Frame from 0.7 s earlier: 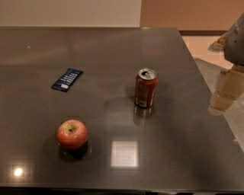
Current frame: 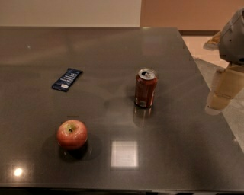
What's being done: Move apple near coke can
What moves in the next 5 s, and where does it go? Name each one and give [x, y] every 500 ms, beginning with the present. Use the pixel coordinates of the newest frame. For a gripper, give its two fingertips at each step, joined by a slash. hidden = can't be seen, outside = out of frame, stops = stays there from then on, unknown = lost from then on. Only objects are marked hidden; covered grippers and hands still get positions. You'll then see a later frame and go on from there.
red apple: [72, 135] [72, 135] [72, 135] [72, 135] [72, 135] [72, 135] [72, 135] [72, 135] [72, 135] [72, 135] [76, 130]
robot gripper: [212, 112]/[205, 47] [193, 112]/[182, 47] [175, 113]/[159, 46] [149, 110]/[130, 49] [128, 111]/[106, 58] [115, 122]/[87, 73] [105, 132]/[72, 87] [99, 141]/[61, 99] [95, 148]/[58, 110] [88, 150]/[60, 124] [86, 142]/[66, 123]

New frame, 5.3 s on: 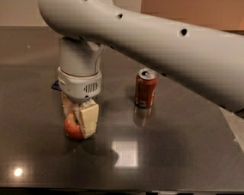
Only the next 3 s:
red apple: [79, 125] [94, 107] [108, 93] [115, 88] [119, 88] [120, 89] [122, 91]
robot gripper: [88, 136]/[69, 117] [100, 118]/[86, 100] [113, 103]/[103, 86] [119, 97]/[111, 82] [122, 96]/[115, 82] [124, 98]/[114, 74] [127, 100]/[114, 66]

